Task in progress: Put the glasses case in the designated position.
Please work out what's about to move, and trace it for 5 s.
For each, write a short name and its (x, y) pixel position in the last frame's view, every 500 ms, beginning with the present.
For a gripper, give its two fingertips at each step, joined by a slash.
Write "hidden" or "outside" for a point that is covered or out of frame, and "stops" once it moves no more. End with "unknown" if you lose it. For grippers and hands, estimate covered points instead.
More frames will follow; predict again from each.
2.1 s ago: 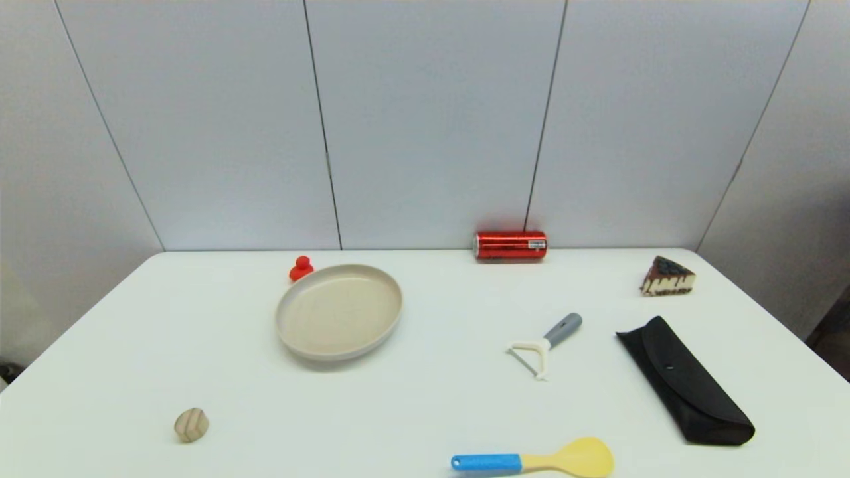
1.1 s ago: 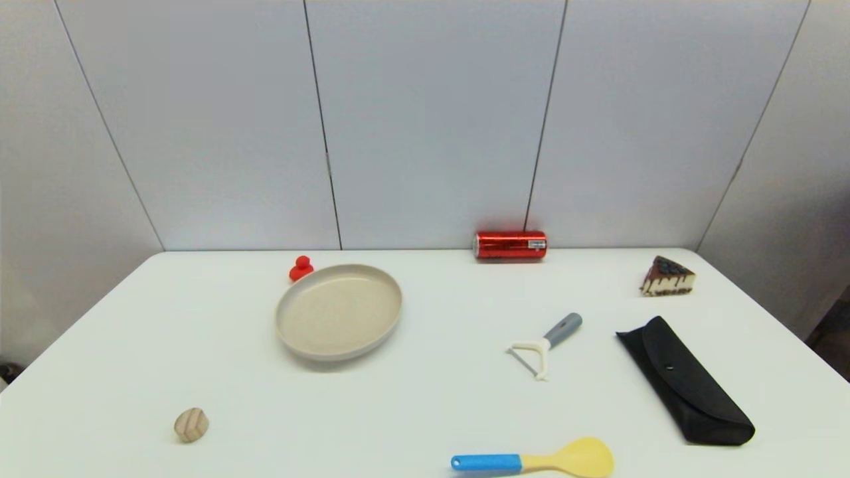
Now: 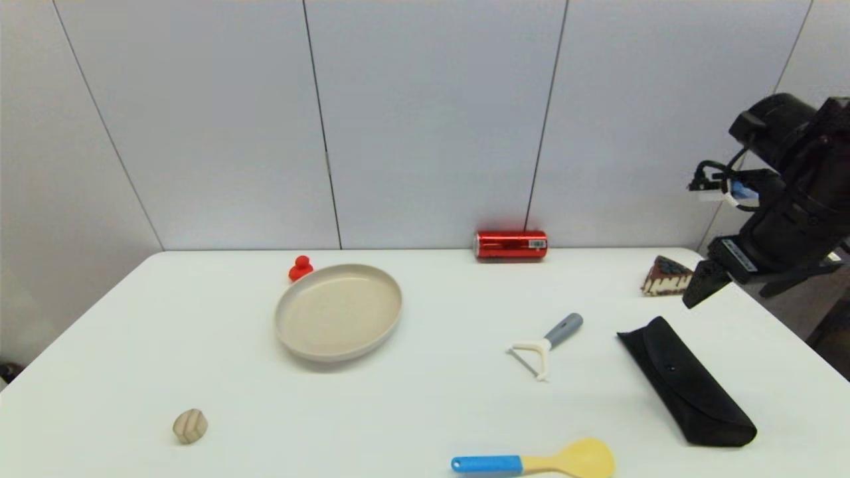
black leather glasses case: (685, 384) (685, 384) (685, 384) (685, 384) (685, 384) (685, 384) (685, 384) (690, 382) (697, 379) (730, 390) (725, 357)
robot's right gripper: (690, 303)/(761, 292) (675, 335)/(741, 322) (679, 362)/(745, 348) (662, 362)/(725, 349) (648, 362)/(709, 349) (644, 366)/(704, 351) (641, 372)/(700, 356) (656, 369)/(683, 361) (662, 362)/(683, 357) (698, 364)/(710, 361) (710, 340)/(722, 337)

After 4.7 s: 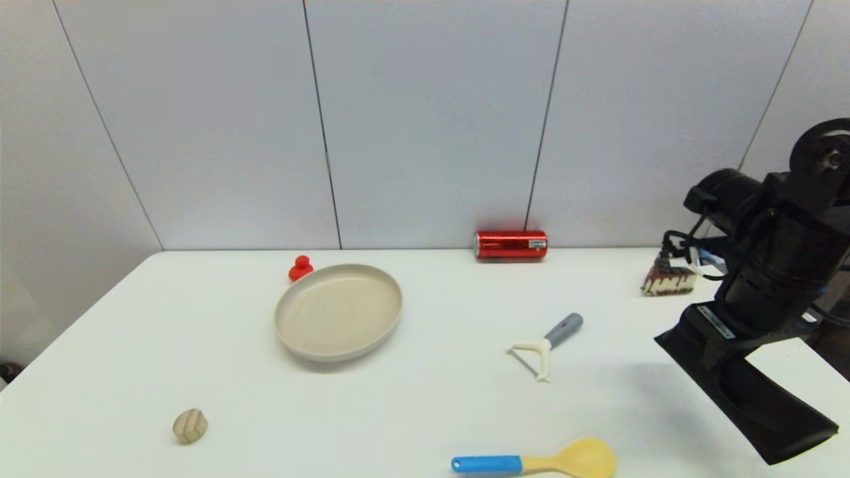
black leather glasses case: (744, 390) (716, 341) (618, 329) (509, 321) (405, 332) (336, 351) (322, 382) (321, 386) (321, 386) (317, 409) (316, 414)
robot's right gripper: (711, 364)/(723, 361) (689, 321)/(701, 318) (599, 301)/(608, 294) (487, 315)/(493, 304) (386, 339)/(393, 326) (326, 354)/(333, 339) (309, 378)/(337, 320) (382, 316)/(424, 258) (657, 233)/(727, 223) (848, 309)/outside outside

